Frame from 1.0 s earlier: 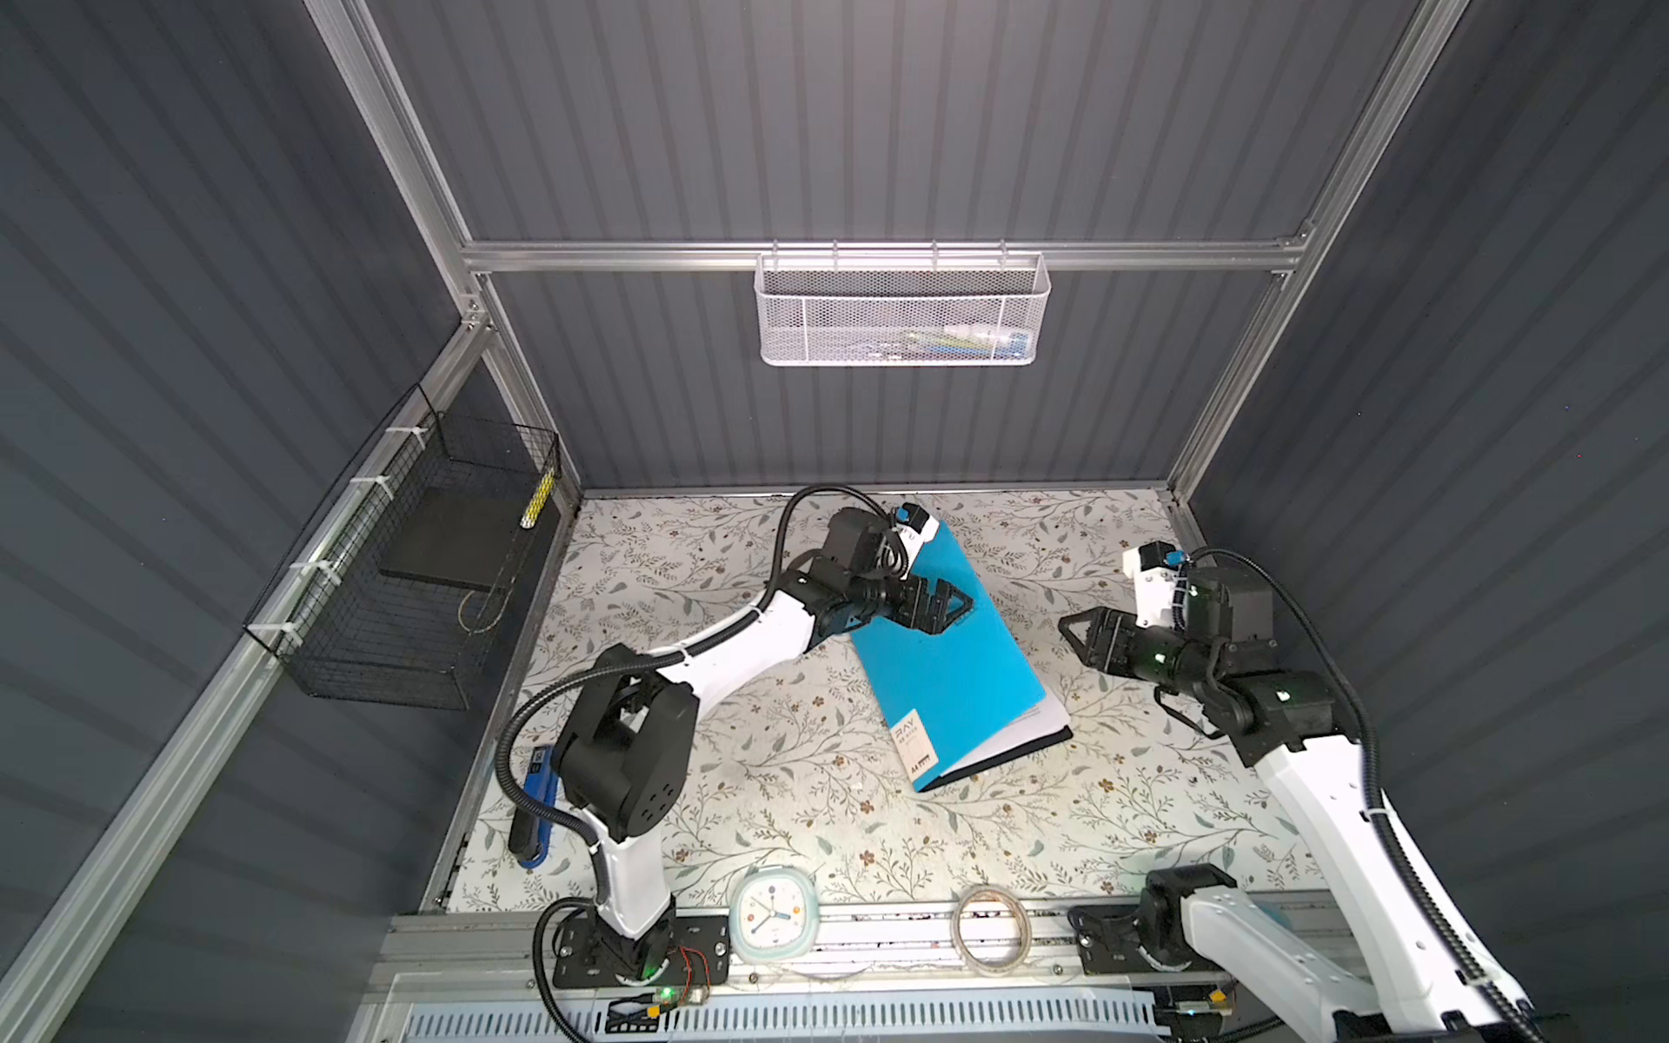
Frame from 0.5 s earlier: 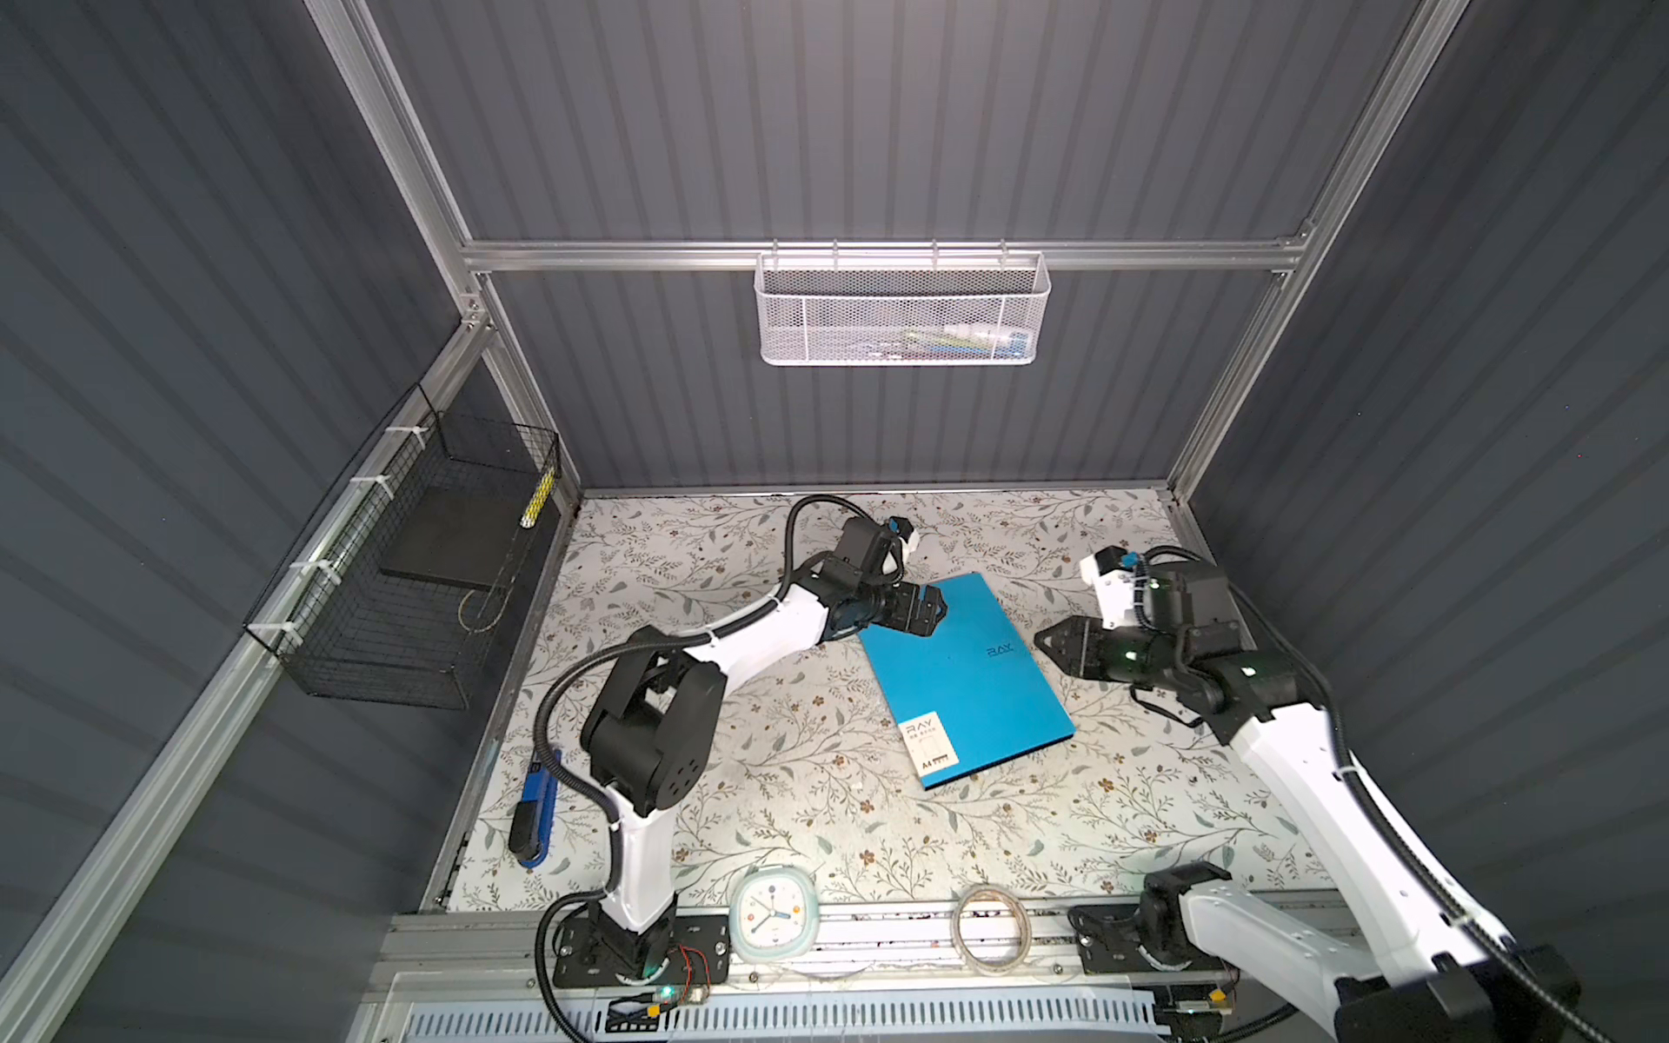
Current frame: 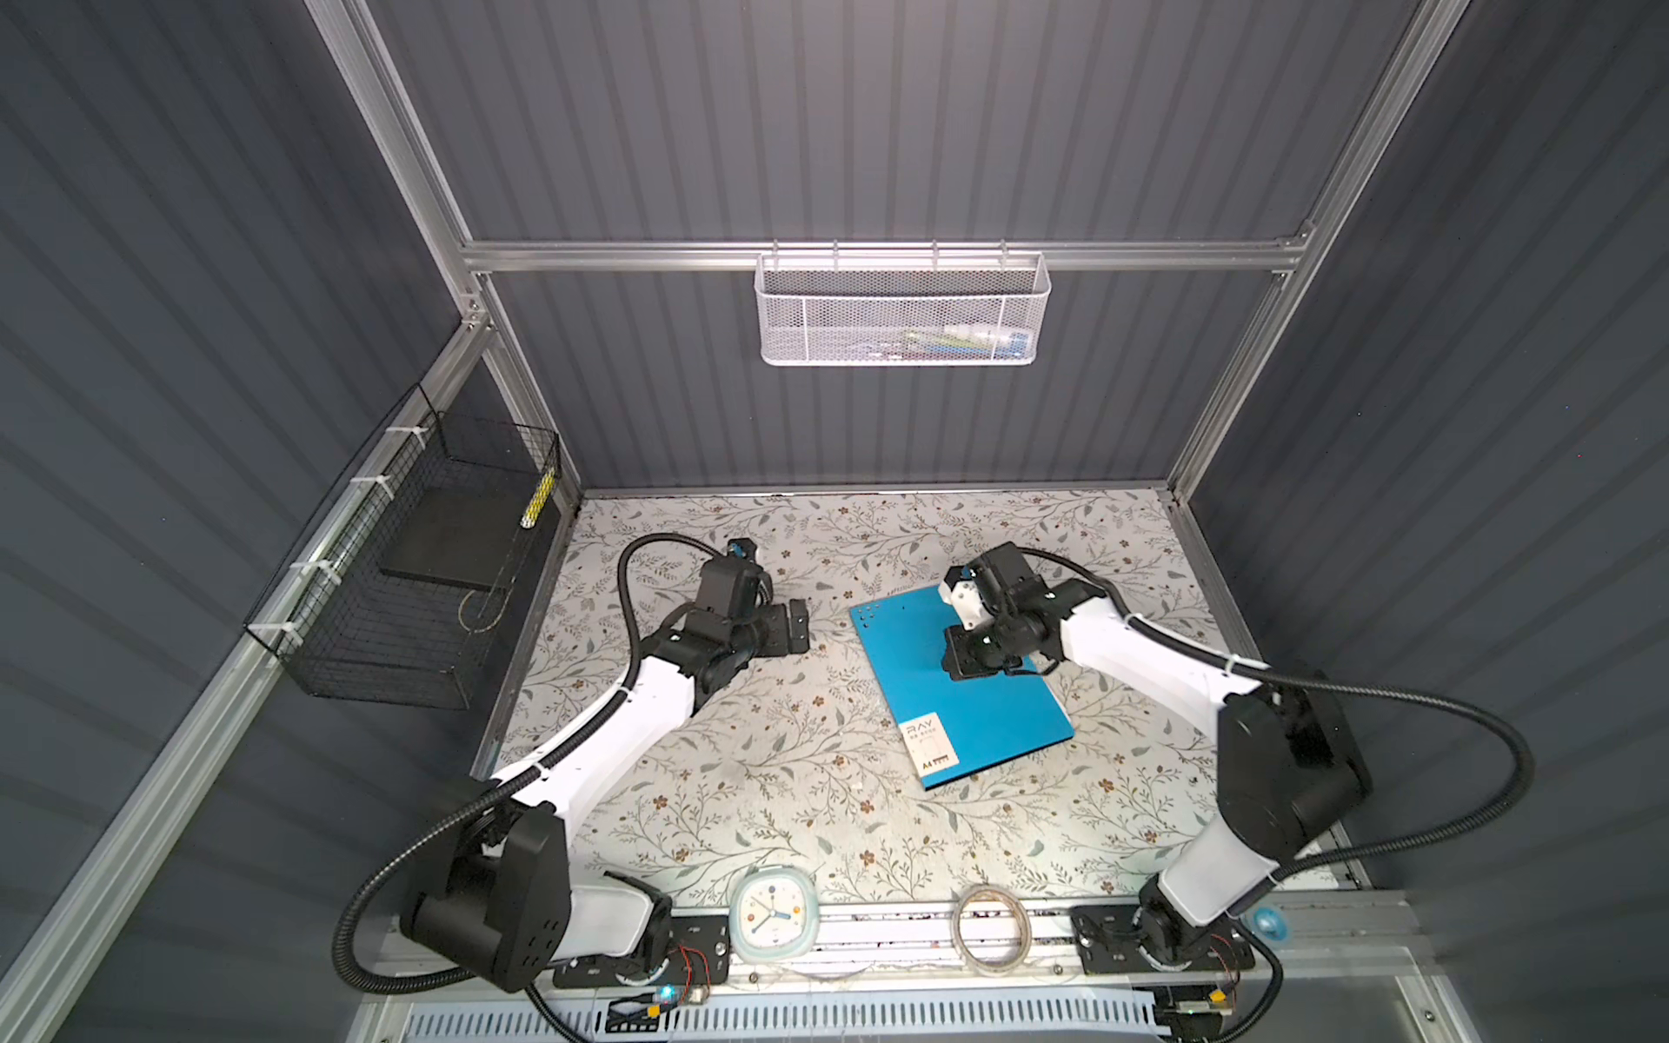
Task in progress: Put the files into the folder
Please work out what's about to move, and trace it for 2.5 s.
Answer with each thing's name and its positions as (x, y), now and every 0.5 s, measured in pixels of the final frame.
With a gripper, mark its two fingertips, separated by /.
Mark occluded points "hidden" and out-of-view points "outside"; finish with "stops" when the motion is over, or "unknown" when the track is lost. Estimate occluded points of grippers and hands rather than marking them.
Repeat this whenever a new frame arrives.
robot's left gripper: (745, 617)/(807, 615) (694, 640)/(761, 632) (630, 655)/(695, 633) (602, 660)/(666, 641) (632, 651)/(694, 641) (650, 635)/(709, 630)
robot's right gripper: (945, 665)/(945, 665) (939, 681)/(939, 681) (964, 643)/(964, 643) (1114, 642)/(1131, 645) (1088, 622)/(1138, 626) (1080, 622)/(1142, 626)

